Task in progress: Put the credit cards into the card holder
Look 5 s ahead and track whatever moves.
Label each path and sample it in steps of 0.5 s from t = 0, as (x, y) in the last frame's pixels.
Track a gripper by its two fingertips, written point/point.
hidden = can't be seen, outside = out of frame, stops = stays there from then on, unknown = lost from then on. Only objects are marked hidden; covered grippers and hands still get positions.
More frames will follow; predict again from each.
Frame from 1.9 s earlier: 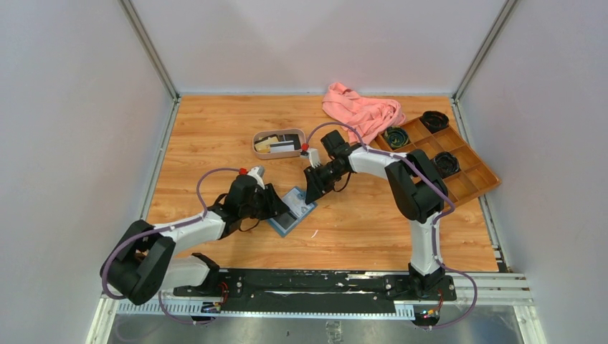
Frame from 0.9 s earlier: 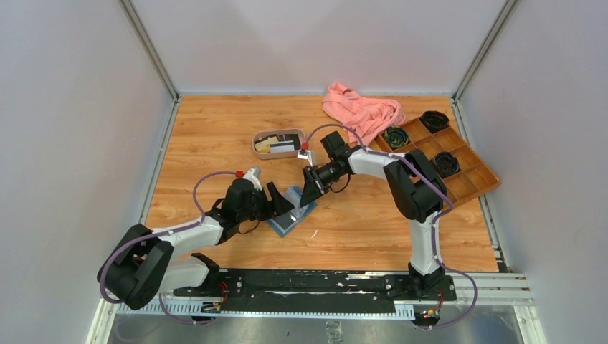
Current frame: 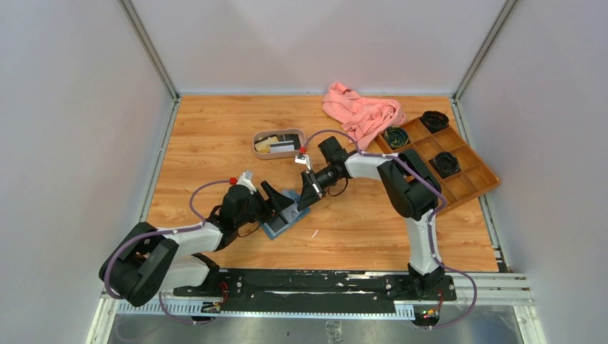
robot's right gripper: (297, 209)/(298, 209) (295, 213)/(296, 213) (294, 213)/(296, 213) (293, 214)/(295, 214) (293, 214)/(294, 214) (292, 214)/(294, 215) (290, 211)/(291, 212) (290, 211)/(291, 211) (291, 212)/(292, 212) (289, 218)/(293, 217) (289, 221)/(294, 218)

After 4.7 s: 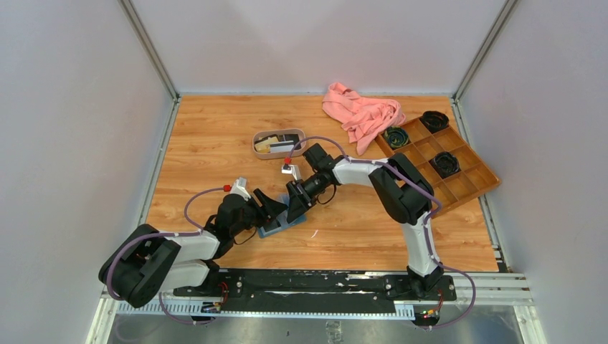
robot's left gripper: (278, 211)/(286, 205) (277, 211)/(285, 204) (275, 212)/(282, 206) (274, 211)/(280, 206) (273, 210)/(279, 204) (267, 204)/(273, 199) (252, 220)/(261, 215) (249, 219)/(258, 215) (244, 186)/(265, 183) (255, 135)/(276, 127) (246, 95)/(264, 84)
robot's right gripper: (288, 221)/(292, 218) (290, 221)/(294, 217) (290, 219)/(295, 215) (295, 215)/(298, 211) (286, 212)/(287, 210) (276, 215)/(276, 215) (271, 222)/(272, 221) (278, 215)/(278, 213) (313, 180)/(313, 173) (314, 150)/(315, 141) (307, 139)/(309, 132)

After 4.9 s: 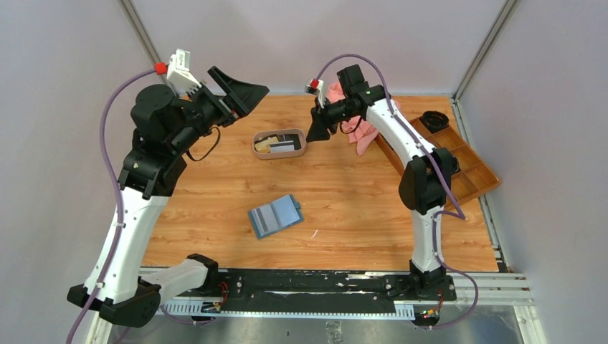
pink oval tray: (279, 143) (279, 143) (279, 143) (279, 143) (279, 143) (280, 143) (292, 153) (313, 167) (320, 171) stops
silver card with black stripe: (282, 146) (282, 146) (282, 146) (282, 146) (282, 146) (283, 146) (295, 157) (313, 172) (319, 176) stops
robot's left gripper: (248, 98)/(266, 87) (252, 97)/(270, 85) (250, 86)/(262, 76) (253, 125)/(275, 125) (240, 143)/(267, 148) (228, 141)/(257, 146) stops
robot's right gripper: (307, 140)/(309, 133) (305, 134)/(307, 127) (305, 134)/(308, 128) (307, 133)/(311, 126) (295, 136)/(300, 132) (293, 142)/(294, 141) (311, 159)/(312, 158) (335, 187)/(336, 184) (329, 170)/(335, 165) (326, 178)/(334, 174) (324, 179)/(331, 177)

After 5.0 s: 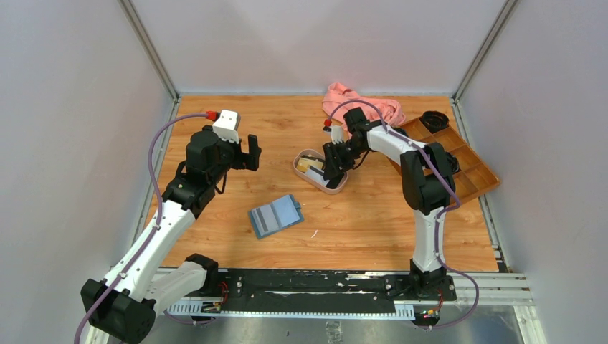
silver card with black stripe: (319, 176) (315, 176) (313, 175) (314, 175) (316, 177) (314, 204) (314, 214) stops
robot's left gripper: (231, 142)/(259, 148) (231, 142)/(259, 148) (231, 142)/(259, 148) (243, 145)/(270, 152) (268, 169)/(282, 176) (287, 194)/(294, 221) (299, 204)/(307, 233) (304, 206)/(309, 221) (306, 210)/(306, 210) stops
robot's right gripper: (324, 179)/(330, 177) (322, 179)/(326, 178) (320, 178)/(320, 178) (326, 170)/(326, 170) (327, 180)/(327, 180) (324, 204)/(324, 204) (325, 213)/(325, 213) (323, 212)/(323, 212) (327, 215)/(318, 202) (324, 205)/(320, 194) (312, 203)/(310, 197)

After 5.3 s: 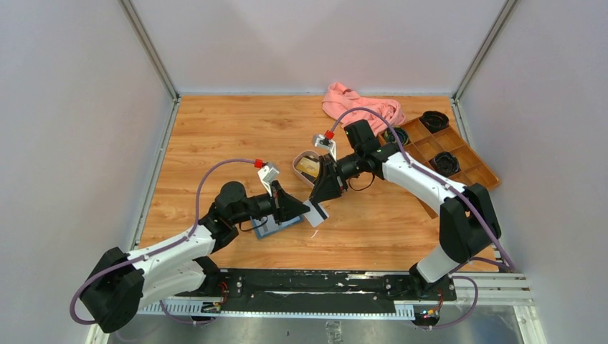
silver card with black stripe: (315, 214) (316, 213) (314, 213) (315, 218) (315, 223) (309, 216) (289, 212) (286, 209) stops
robot's left gripper: (310, 207)/(310, 207) (310, 206)/(310, 206) (309, 207)/(309, 207) (310, 211)/(310, 211) (293, 200)/(302, 211) (258, 202)/(277, 203) (247, 213)/(265, 210) (248, 222)/(257, 219) stops
robot's right gripper: (311, 202)/(309, 199) (310, 201)/(309, 199) (313, 206)/(312, 203) (311, 209)/(311, 209) (313, 213)/(313, 213) (309, 206)/(309, 206) (291, 201)/(291, 201) (282, 199)/(282, 199) stops

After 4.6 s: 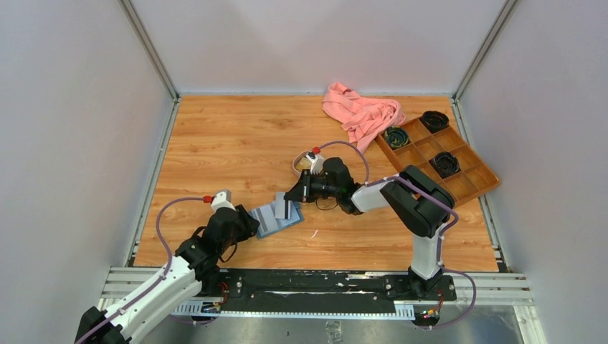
silver card with black stripe: (283, 206) (282, 206) (282, 207) (283, 208) (283, 209) (282, 209) (281, 210) (281, 211) (279, 212) (276, 214) (274, 219)
robot's right gripper: (285, 196)/(285, 196) (283, 198)/(283, 198) (284, 197)/(284, 197) (283, 198)/(283, 198) (284, 200)/(284, 200) (284, 199)/(284, 199) (283, 200)/(283, 200) (283, 200)/(283, 200) (283, 202)/(283, 202) (279, 204)/(279, 204) (277, 210)/(277, 210)

